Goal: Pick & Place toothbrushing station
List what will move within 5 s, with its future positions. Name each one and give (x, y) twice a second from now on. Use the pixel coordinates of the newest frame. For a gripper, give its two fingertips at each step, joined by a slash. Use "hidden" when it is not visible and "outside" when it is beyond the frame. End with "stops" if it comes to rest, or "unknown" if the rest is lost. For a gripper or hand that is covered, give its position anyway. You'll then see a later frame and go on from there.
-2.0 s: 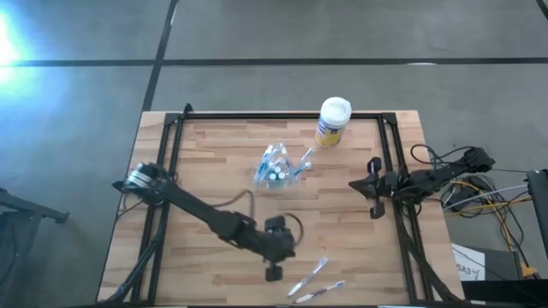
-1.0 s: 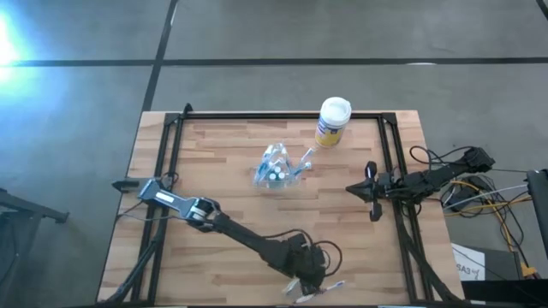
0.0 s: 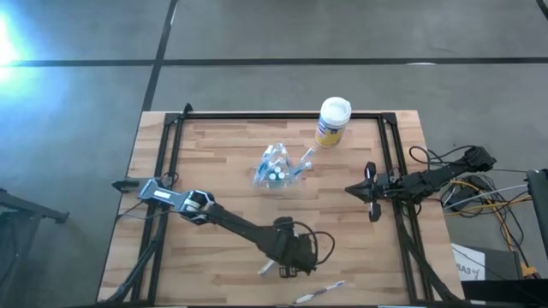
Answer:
white and blue toothbrush: (279, 258) (278, 256) (276, 248) hidden (255, 209) (225, 192) (214, 181) (225, 173) (249, 168) (256, 163) (262, 160)
robot's left gripper: (289, 240)/(290, 252) (286, 238)/(289, 249) (286, 239)/(288, 246) (293, 235)/(293, 236) (270, 215)/(270, 216) (225, 188)/(225, 188) (213, 183)/(213, 184) (223, 174)/(223, 175) (262, 159)/(262, 159) (266, 160)/(266, 161) (264, 163)/(265, 164)

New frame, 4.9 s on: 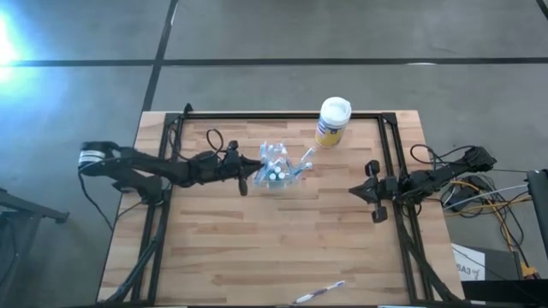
white and purple toothbrush: (319, 292) (319, 292) (319, 292) (319, 292) (319, 292) (319, 292) (319, 292) (319, 292) (319, 292) (318, 287) (311, 267)
robot's left gripper: (264, 162)/(264, 163) (265, 165)/(266, 165) (265, 166)/(266, 167) (264, 164)/(267, 173) (261, 159)/(263, 169) (279, 202)/(279, 202) (307, 259)/(307, 263) (325, 277)/(326, 291) (323, 280)/(324, 295) (313, 279)/(314, 293) (302, 246)/(305, 260)

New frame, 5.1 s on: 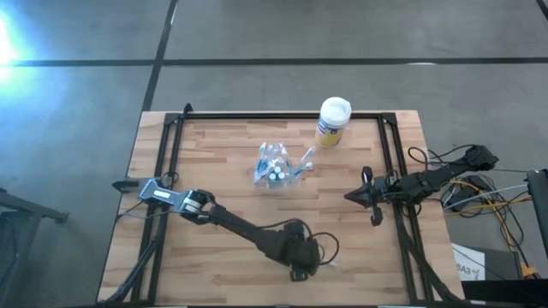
white and purple toothbrush: (310, 262) (312, 258) (310, 250) (308, 242) (290, 222) (261, 195) (279, 195) (302, 200) (313, 198) (315, 200) (318, 203)
robot's left gripper: (304, 245)/(305, 259) (307, 247)/(307, 261) (301, 247)/(301, 256) (300, 243)/(299, 245) (275, 217)/(275, 219) (252, 196)/(252, 198) (275, 195)/(275, 197) (300, 200)/(300, 201) (309, 199)/(309, 200) (309, 200)/(309, 201) (305, 206)/(305, 213)
robot's right gripper: (344, 197)/(344, 197) (344, 197)/(344, 197) (345, 197)/(345, 197) (344, 197)/(344, 197) (347, 199)/(347, 199) (347, 196)/(347, 196) (331, 196)/(331, 196) (326, 203)/(323, 191) (317, 207)/(314, 194) (316, 202)/(315, 197) (316, 203)/(316, 202)

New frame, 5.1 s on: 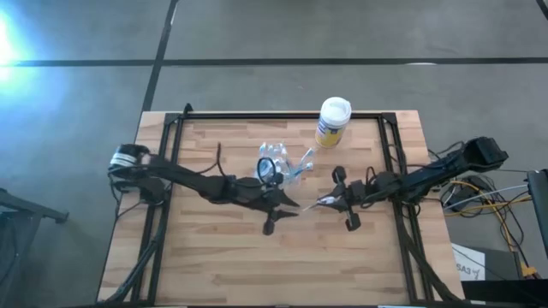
white and purple toothbrush: (319, 204) (324, 203) (330, 200) (341, 193) (347, 190) (332, 183) (311, 174) (296, 167) (298, 170) (300, 172) (301, 173)
robot's left gripper: (300, 205)/(299, 214) (254, 186)/(255, 188) (227, 182)/(227, 182) (222, 177)/(222, 177) (222, 178)/(222, 178) (221, 172)/(221, 172) stops
robot's right gripper: (317, 202)/(317, 202) (326, 200)/(326, 200) (326, 201)/(326, 201) (336, 193)/(336, 193) (347, 190)/(347, 189) (339, 186)/(339, 186) (308, 163)/(308, 163) (293, 163)/(293, 163) (291, 169)/(291, 167) (300, 167)/(302, 157) (335, 167)/(335, 160)

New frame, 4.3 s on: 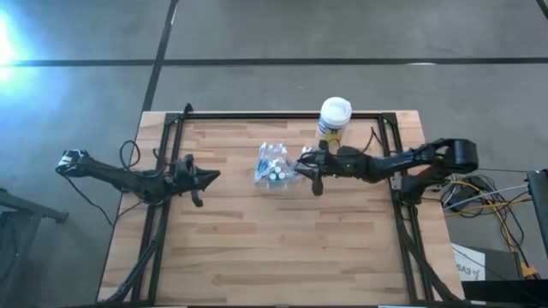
robot's right gripper: (294, 169)/(296, 162) (319, 166)/(319, 156) (344, 170)/(344, 170) (346, 172)/(346, 172) stops

